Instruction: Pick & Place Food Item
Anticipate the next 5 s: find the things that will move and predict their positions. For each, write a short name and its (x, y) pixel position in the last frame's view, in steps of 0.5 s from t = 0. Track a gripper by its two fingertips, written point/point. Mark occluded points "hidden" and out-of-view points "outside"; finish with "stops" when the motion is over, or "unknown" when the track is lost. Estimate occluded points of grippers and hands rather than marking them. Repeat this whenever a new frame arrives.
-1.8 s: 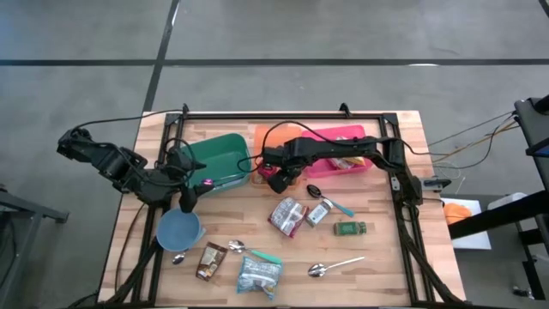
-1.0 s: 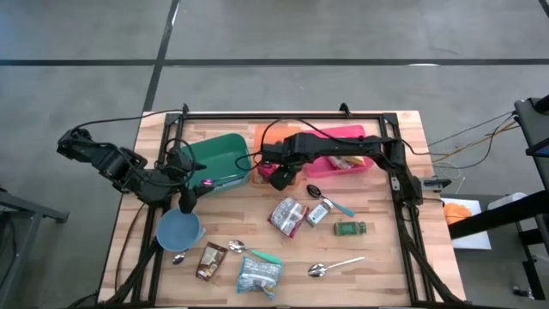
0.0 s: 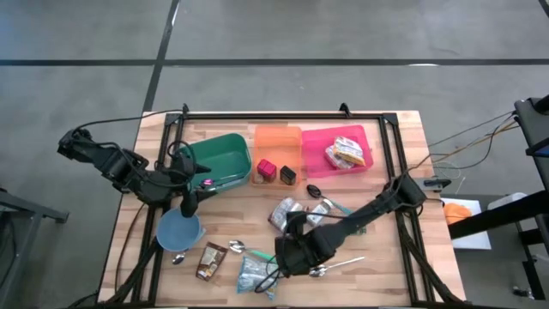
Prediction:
maroon and silver snack bag: (288, 217) (288, 217) (288, 217) (289, 215) (289, 213) (289, 213) (288, 210) (287, 206) (292, 194) (304, 174) (311, 162)
robot's right gripper: (287, 243)/(286, 232) (288, 240)/(288, 229) (287, 241)/(287, 231) (286, 236)/(284, 226) (286, 229)/(286, 225) (286, 227)/(286, 227) (287, 218)/(287, 218) (290, 207)/(290, 207) (297, 195)/(297, 195) (310, 175)/(310, 175) (323, 154)/(324, 154)

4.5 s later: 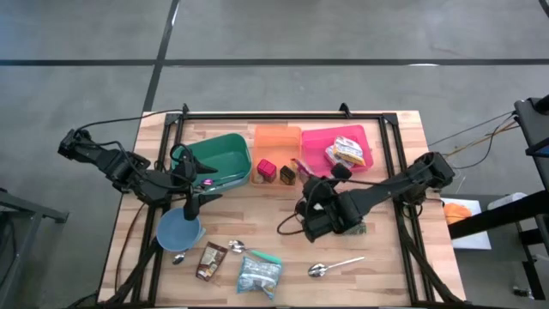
maroon and silver snack bag: (305, 173) (311, 161) (318, 149) (324, 137) (330, 132) (341, 127) (347, 129) (349, 136) stops
robot's right gripper: (311, 174)/(311, 174) (325, 153)/(325, 153) (330, 147)/(330, 147) (327, 140)/(327, 140) (332, 132)/(332, 132) (348, 125)/(349, 125) (349, 133)/(349, 133) (349, 143)/(349, 143) (343, 144)/(343, 144) (339, 146)/(346, 140) (335, 144)/(343, 136)

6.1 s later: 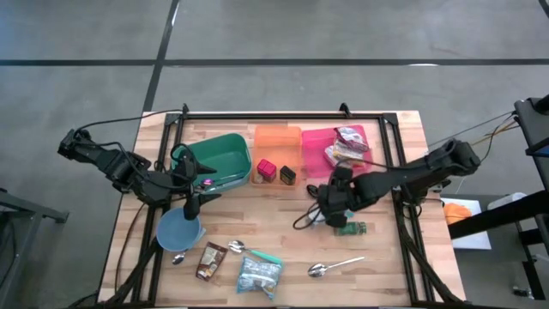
white-labelled spice jar: (319, 213) hidden hidden hidden hidden hidden (303, 212) (303, 212) (302, 212) hidden hidden
robot's right gripper: (327, 202)/(329, 191) (327, 212)/(325, 202) (317, 216)/(313, 206) (315, 219)/(310, 209) (310, 220)/(307, 210) (305, 221)/(302, 210) (301, 225)/(299, 214) (300, 229)/(297, 209) (298, 230)/(292, 209) (300, 223)/(295, 202) (305, 222)/(300, 202)

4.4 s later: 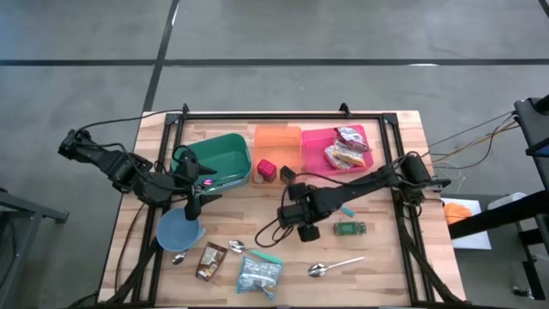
white-labelled spice jar: hidden hidden hidden hidden hidden hidden (291, 210) (273, 205) (261, 197) (256, 192) (256, 189)
robot's left gripper: (218, 172)/(222, 195) (218, 172)/(222, 195) (218, 172)/(222, 195) (218, 172)/(222, 195) (218, 172)/(222, 195) (222, 175)/(227, 197) (233, 193)/(235, 210) (232, 188)/(236, 202) (234, 185)/(239, 199) (243, 184)/(251, 194) (247, 184)/(254, 194)
robot's right gripper: (298, 223)/(293, 203) (305, 222)/(300, 202) (300, 224)/(295, 204) (305, 221)/(300, 201) (306, 217)/(303, 204) (305, 218)/(303, 208) (293, 217)/(290, 207) (276, 209)/(275, 198) (261, 205)/(262, 193) (260, 196)/(262, 184) (259, 196)/(261, 184)

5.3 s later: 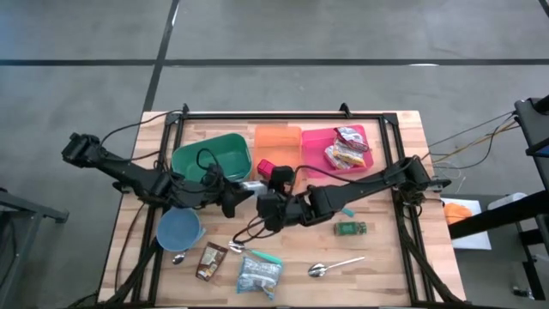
white-labelled spice jar: (256, 189) (257, 191) (246, 195) (235, 199) (231, 203) (232, 205) (238, 186) (248, 155) (261, 133) (275, 114) hidden
robot's left gripper: (249, 187)/(253, 193) (249, 189)/(253, 196) (235, 182)/(235, 190) (224, 191)/(218, 201) (227, 195)/(220, 206) (227, 197)/(219, 208) (229, 193)/(216, 212) (217, 175)/(213, 195) (214, 167)/(217, 186) stops
robot's right gripper: (259, 192)/(261, 181) (257, 198)/(259, 182) (260, 210)/(265, 186) (250, 221)/(255, 197) (242, 218)/(246, 193) (242, 214)/(244, 199) (243, 211)/(246, 198) (254, 166)/(261, 153) (268, 123)/(277, 112) (282, 113)/(291, 106) (281, 129)/(289, 122)

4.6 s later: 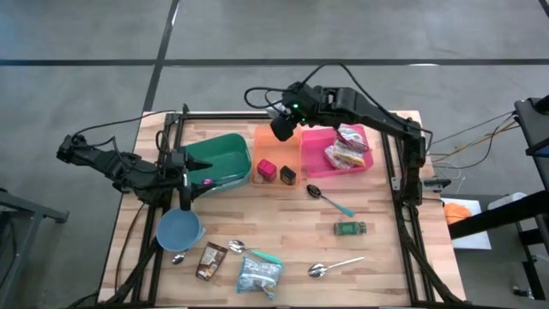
robot's right gripper: (282, 116)/(291, 108) (283, 133)/(291, 126) (289, 151)/(295, 142) (292, 164)/(296, 155) (288, 171)/(290, 162) stops

